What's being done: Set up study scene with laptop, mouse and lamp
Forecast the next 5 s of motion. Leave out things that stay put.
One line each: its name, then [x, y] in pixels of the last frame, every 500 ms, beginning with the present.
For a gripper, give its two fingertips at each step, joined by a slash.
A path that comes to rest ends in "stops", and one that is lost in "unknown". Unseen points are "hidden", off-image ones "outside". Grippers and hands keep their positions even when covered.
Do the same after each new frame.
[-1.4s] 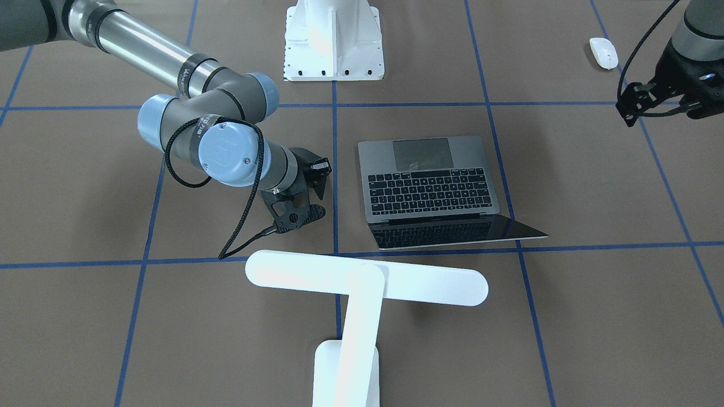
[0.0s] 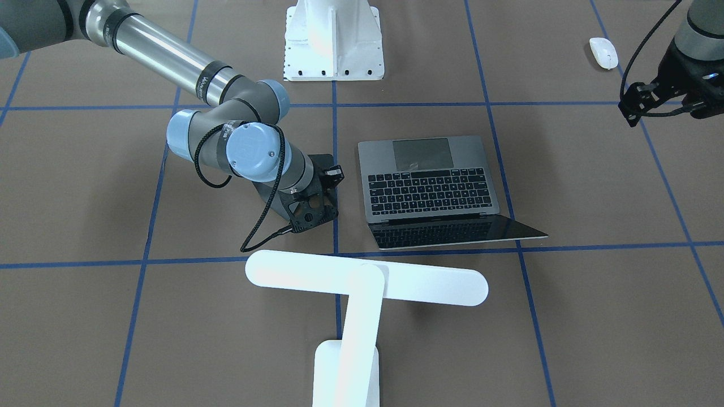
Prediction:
robot's left gripper: [684, 108]/[632, 122] [685, 108]/[633, 123] [684, 109]/[632, 124] [684, 110]/[632, 124] [684, 111]/[632, 126] [685, 112]/[633, 125] [688, 101]/[636, 108] [679, 91]/[634, 95] [688, 82]/[649, 87] [688, 77]/[654, 83] [674, 73]/[641, 78]
robot's right gripper: [326, 191]/[326, 192] [321, 196]/[321, 196] [320, 196]/[320, 196] [331, 194]/[305, 202] [329, 201]/[291, 212] [302, 212]/[261, 222] [231, 208]/[188, 212] [150, 209]/[104, 215] [73, 208]/[25, 216] [47, 197]/outside [45, 190]/outside

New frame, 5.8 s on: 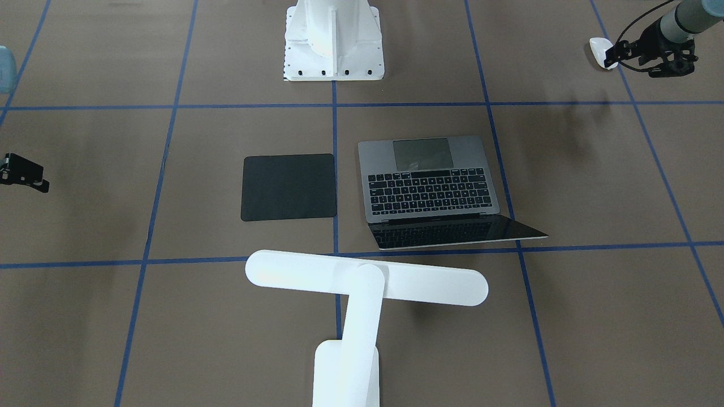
white computer mouse: [603, 52] [603, 52] [603, 52] [603, 52] [603, 52] [603, 52] [603, 52] [602, 51] [599, 49] [578, 52] [547, 58]
robot's left gripper: [639, 63]/[607, 64] [631, 56]/[599, 57] [630, 53]/[598, 54] [628, 52]/[596, 53] [625, 54]/[593, 54] [622, 57]/[591, 57] [621, 56]/[590, 55] [617, 53]/[592, 53] [612, 49]/[592, 49] [600, 48]/[581, 48] [557, 57]/[539, 59]

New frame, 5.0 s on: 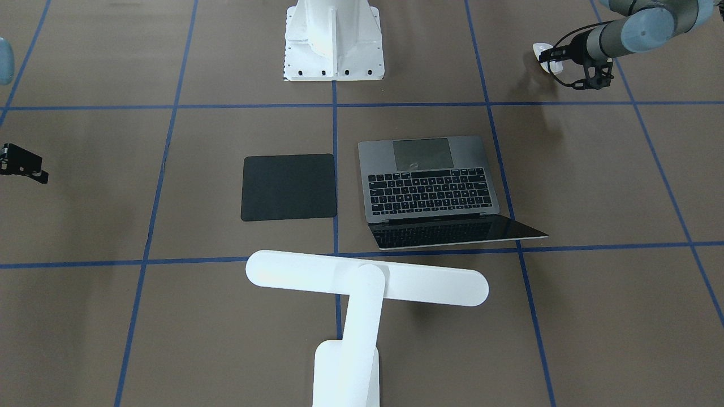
white computer mouse: [547, 58] [519, 51] [486, 52] [447, 72] [406, 97] [363, 126] [329, 152] [305, 172] [296, 179] [288, 185] [286, 190]
robot's left gripper: [557, 57]/[539, 59] [529, 51]/[512, 53] [497, 51]/[480, 53] [457, 72]/[438, 75] [417, 96]/[397, 99] [372, 122]/[350, 126] [339, 151]/[315, 156] [317, 166]/[294, 170] [303, 170]/[279, 174] [300, 179]/[277, 183] [306, 177]/[271, 184]

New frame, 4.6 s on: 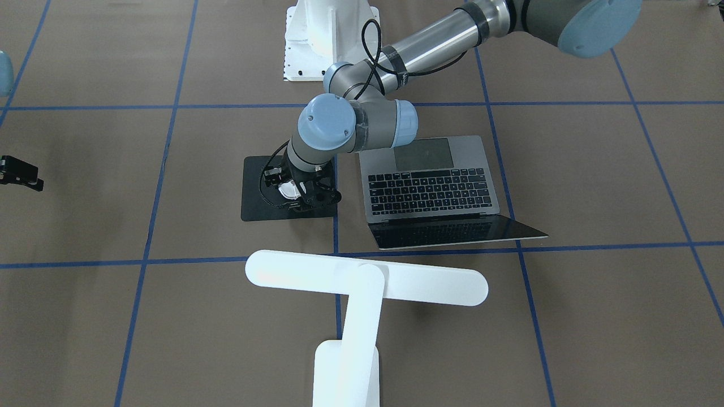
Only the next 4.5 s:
robot's left gripper: [300, 179]/[277, 184] [307, 177]/[270, 184] [304, 169]/[266, 177] [336, 153]/[298, 161] [428, 145]/[389, 151] [579, 142]/[537, 143] [711, 142]/[665, 140] outside outside outside
robot's right gripper: [39, 187]/outside [39, 187]/outside [39, 186]/outside [29, 187]/outside [11, 190]/outside outside outside outside outside outside

